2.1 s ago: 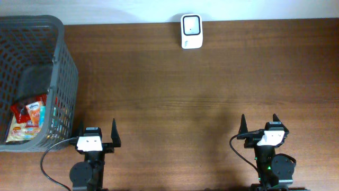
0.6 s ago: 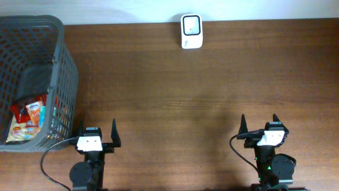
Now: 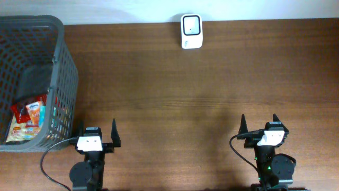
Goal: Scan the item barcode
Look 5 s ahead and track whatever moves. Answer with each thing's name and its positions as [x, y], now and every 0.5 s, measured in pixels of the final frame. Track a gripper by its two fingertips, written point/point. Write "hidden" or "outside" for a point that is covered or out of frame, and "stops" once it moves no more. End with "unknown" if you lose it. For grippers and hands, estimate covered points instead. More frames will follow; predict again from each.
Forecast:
robot's left gripper: [83, 121]/[112, 120] [83, 121]/[112, 120] [83, 121]/[112, 120] [83, 121]/[112, 120] [83, 121]/[112, 120] [95, 113]/[125, 120] [87, 91]/[127, 115] outside/[42, 32] outside outside/[6, 55] [22, 104]/[38, 87]

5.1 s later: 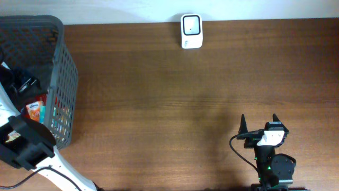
teal tissue pack: [45, 116] [45, 116] [45, 116] hidden [86, 56] [161, 60] [193, 93] stops
robot's left gripper: [25, 105]/[41, 89] [40, 121]/[55, 110] [46, 122]/[55, 116] [44, 104]/[44, 104] [21, 35]/[21, 35] [175, 68]/[175, 68] [171, 79]/[194, 82] [11, 36]/[53, 26] outside/[5, 55] [3, 93]/[28, 72] [9, 98]/[32, 79]

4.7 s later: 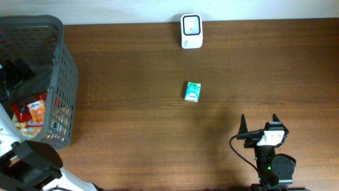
orange tissue pack: [37, 111] [37, 111] [37, 111] [37, 111] [37, 111] [37, 111] [31, 93] hidden hidden hidden [177, 93]
robot's left gripper: [8, 97]/[33, 76] [21, 99]/[34, 88] [31, 107]/[43, 96] [32, 112]/[48, 102] [39, 112]/[48, 106] [45, 110]/[45, 110] [33, 88]/[33, 88] [71, 53]/[71, 53] [143, 56]/[143, 56] [174, 86]/[178, 87] [130, 45]/[158, 47]

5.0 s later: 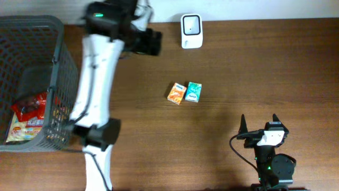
red snack bag: [32, 108] [32, 108] [32, 108] [32, 108] [32, 108] [35, 95] [15, 54] [188, 64] [236, 100] stops
robot's left gripper: [130, 45]/[158, 47] outside/[11, 41] [11, 95]/[33, 77] [33, 102]/[50, 91] [35, 113]/[51, 101] [42, 104]/[42, 104] [13, 60]/[13, 60] [186, 65]/[186, 65] [219, 88]/[231, 94] [136, 57]/[156, 61] [22, 69]/[55, 48]

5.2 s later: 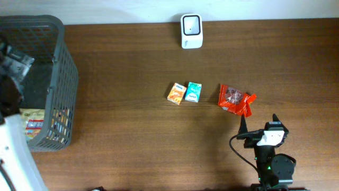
yellow snack bag: [33, 125] [33, 125] [33, 125] [33, 125] [31, 116] [62, 103] [123, 92] [160, 109] [165, 117] stops
robot's left gripper: outside/[9, 59] [15, 107]/[31, 83] [28, 121]/[43, 101] [38, 128]/[51, 111] [43, 122]/[43, 122] [5, 63]/[5, 63] [107, 35]/[107, 35] [158, 93]/[169, 94] [152, 91]/[177, 94] stops

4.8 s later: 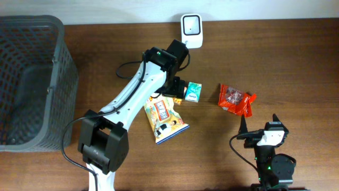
teal tissue pack: [193, 92] [193, 92] [193, 92] [193, 92] [194, 92] [194, 92] [194, 92] hidden hidden hidden [199, 99]
orange tissue pack: [179, 94] [178, 94] [177, 95] [177, 99] [177, 102] [178, 102] [178, 102] [175, 105] [171, 107] stops
yellow snack bag: [165, 117] [164, 116] [162, 116] [161, 120] [160, 122] [160, 90] [196, 70] [203, 73] [204, 80] [207, 81] [209, 82]
robot's left gripper: [151, 92]/[176, 95] [150, 89]/[176, 92] [147, 82]/[171, 83] [153, 90]/[171, 100] [161, 98]/[161, 98] [162, 64]/[162, 64] [185, 37]/[185, 37] [204, 47]/[219, 65] [184, 79]/[204, 91] [192, 82]/[208, 86] [203, 88]/[203, 88]

